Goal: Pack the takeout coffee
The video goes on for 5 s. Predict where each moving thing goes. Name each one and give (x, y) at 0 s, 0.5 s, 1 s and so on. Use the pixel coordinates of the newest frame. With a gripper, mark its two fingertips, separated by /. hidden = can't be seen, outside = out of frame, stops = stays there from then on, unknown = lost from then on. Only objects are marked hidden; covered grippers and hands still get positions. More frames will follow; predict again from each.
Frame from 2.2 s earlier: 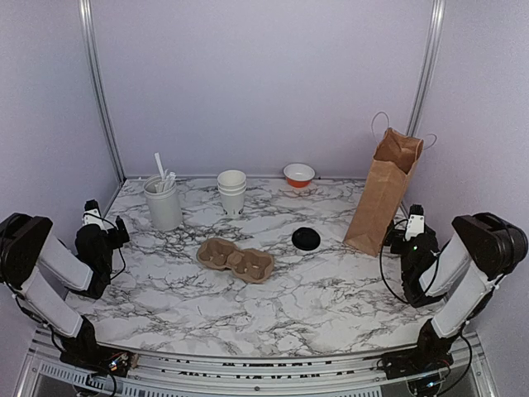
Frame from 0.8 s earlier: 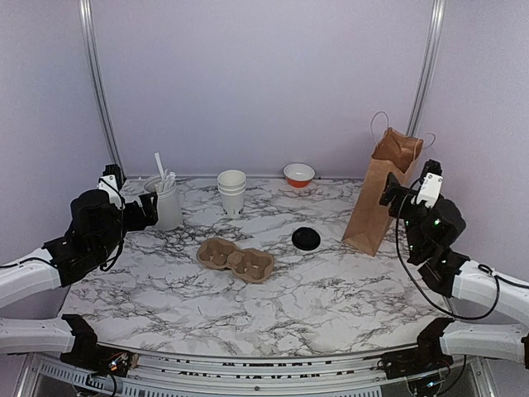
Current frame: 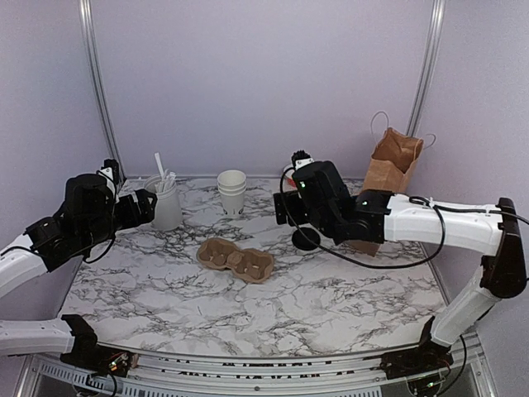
white paper cup: (232, 189) (232, 189) (232, 189) (232, 189) (232, 189) (232, 189) (232, 189) (231, 191) (237, 193) (241, 198) (243, 202)
stack of white paper cups: (232, 198) (232, 198) (232, 198) (232, 198) (232, 198) (232, 198) (232, 198) (231, 199) (238, 202) (241, 206) (243, 210)
robot's left gripper: (124, 205)/(155, 197) (130, 209)/(161, 203) (133, 210)/(162, 206) (133, 211)/(163, 207) (132, 212)/(162, 207) (132, 211)/(162, 207) (132, 211)/(162, 207) (132, 211)/(162, 207) (133, 215)/(163, 211) (139, 219)/(168, 215) (142, 220)/(170, 215)
robot's right gripper: (279, 199)/(316, 193) (242, 162)/(264, 164) (244, 175)/(260, 178) (241, 173)/(255, 176) (241, 175)/(251, 178) (241, 175)/(251, 178) (241, 175)/(248, 177) (244, 178)/(245, 179) (250, 179)/(251, 179) (257, 181)/(257, 181) (256, 190)/(261, 191)

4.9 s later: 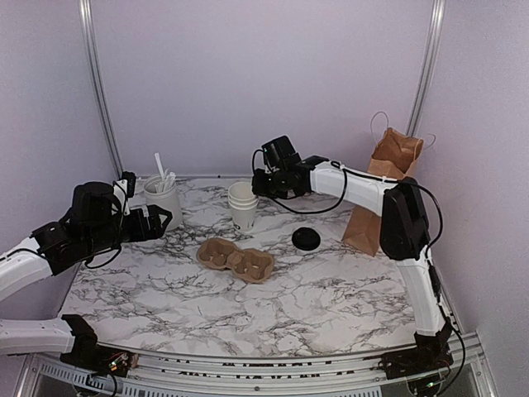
white paper cup: (243, 202) (244, 201) (243, 201) (245, 201) (245, 201) (244, 202) (243, 203) (242, 194) (237, 192) stops
stack of white paper cups: (243, 210) (244, 208) (244, 208) (245, 208) (245, 208) (244, 210) (244, 211) (242, 203) (237, 201) stops
robot's left gripper: (142, 220)/(170, 215) (142, 220)/(171, 216) (142, 220)/(171, 215) (142, 219)/(171, 215) (142, 219)/(171, 215) (142, 219)/(171, 215) (142, 219)/(171, 215) (142, 219)/(171, 215) (164, 221)/(191, 211) (190, 217)/(212, 199) (203, 210)/(223, 191)
robot's right gripper: (256, 190)/(260, 190) (255, 191)/(261, 192) (253, 187)/(258, 187) (255, 184)/(261, 185) (256, 185)/(262, 186) (256, 190)/(260, 190) (257, 190)/(257, 190) (255, 182)/(256, 182) (252, 180)/(252, 180) stops

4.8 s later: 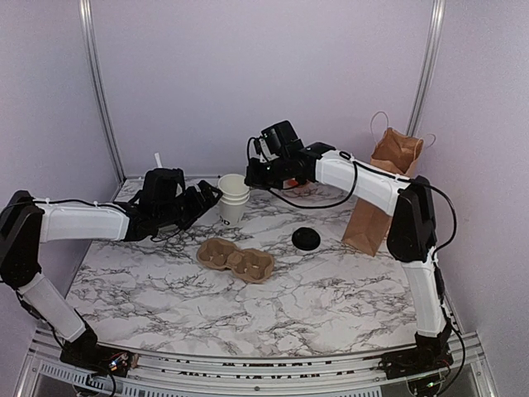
white paper cup: (233, 195) (236, 194) (240, 194) (241, 197) (246, 202) (258, 212) (269, 222) (272, 265) (263, 292) stops
stack of white paper cups: (232, 204) (236, 202) (241, 202) (242, 210) stops
robot's left gripper: (199, 212)/(220, 193) (204, 213)/(225, 195) (207, 213)/(227, 194) (209, 220)/(229, 202) (208, 223)/(229, 205) (205, 212)/(227, 195) (193, 191)/(216, 175) (188, 197)/(211, 183) (186, 201)/(210, 189) (185, 201)/(209, 189) (184, 204)/(209, 193)
robot's right gripper: (247, 182)/(248, 182) (251, 181)/(251, 181) (252, 181)/(252, 181) (255, 187)/(255, 187) (255, 186)/(255, 186) (260, 166)/(260, 166) (283, 175)/(283, 175) (284, 266)/(284, 266) (271, 275)/(275, 273) (282, 260)/(306, 253) (297, 237)/(321, 235)

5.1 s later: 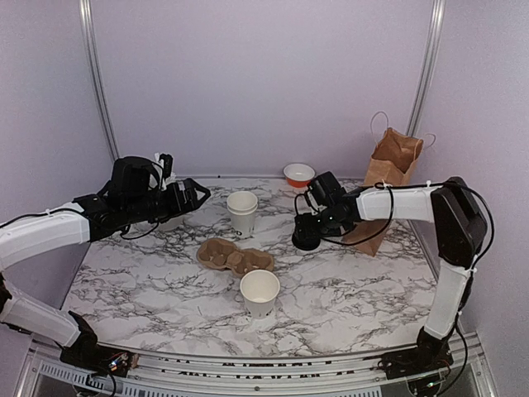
black cup lid: (306, 239) (306, 239) (306, 239) (306, 239) (306, 240) (306, 241) (305, 244) (302, 232) (278, 253) (264, 277) (259, 284)
robot's left gripper: (184, 204)/(209, 193) (183, 206)/(209, 195) (183, 206)/(209, 195) (183, 206)/(209, 195) (184, 206)/(209, 195) (184, 207)/(209, 196) (180, 214)/(205, 203) (184, 226)/(209, 217) (184, 236)/(208, 227) (187, 241)/(210, 233) (188, 243)/(212, 236)
robot's right gripper: (296, 233)/(320, 231) (294, 230)/(318, 228) (295, 232)/(318, 231) (297, 234)/(318, 233) (295, 236)/(317, 235) (295, 240)/(317, 238) (295, 243)/(315, 240) (291, 230)/(312, 226) (267, 256)/(288, 243) (254, 282)/(274, 264) (249, 288)/(268, 269)

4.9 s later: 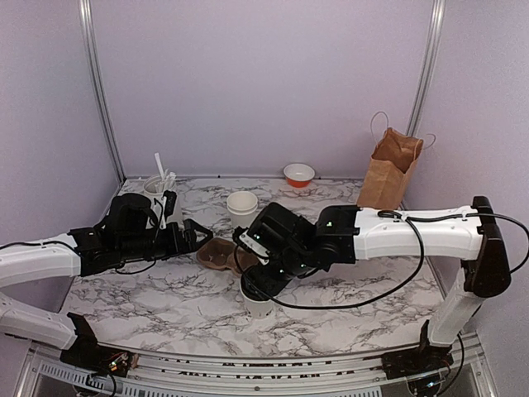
robot's left gripper: (188, 243)/(212, 235) (189, 245)/(213, 237) (190, 248)/(215, 242) (192, 256)/(218, 251) (192, 259)/(218, 255) (192, 260)/(218, 257) (195, 258)/(222, 256) (214, 265)/(239, 267) (229, 266)/(249, 269) (233, 268)/(252, 273) (235, 272)/(253, 278)
robot's right gripper: (249, 287)/(269, 269) (247, 292)/(266, 273) (248, 293)/(267, 274) (247, 293)/(266, 274) (247, 292)/(269, 272) (243, 288)/(267, 266) (243, 287)/(268, 265) (265, 269)/(288, 257) (278, 274)/(296, 269) (280, 274)/(294, 272) (279, 276)/(292, 274)

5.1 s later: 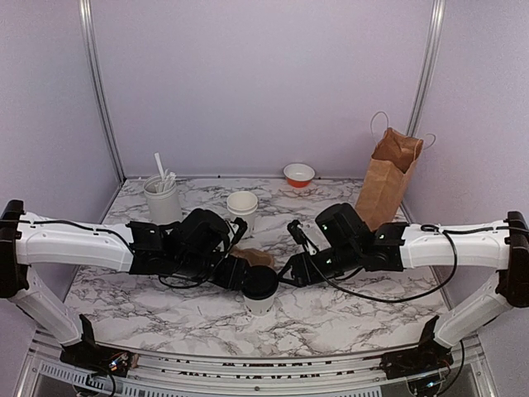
robot's left gripper: (235, 272)/(253, 277) (238, 271)/(256, 278) (238, 271)/(255, 277) (236, 262)/(255, 269) (221, 265)/(240, 269) (227, 273)/(244, 276) (225, 269)/(241, 271) (223, 274)/(239, 275) (225, 277)/(239, 278) stops
robot's right gripper: (279, 277)/(291, 275) (277, 280)/(289, 279) (277, 279)/(289, 277) (276, 272)/(290, 269) (263, 274)/(279, 268) stops

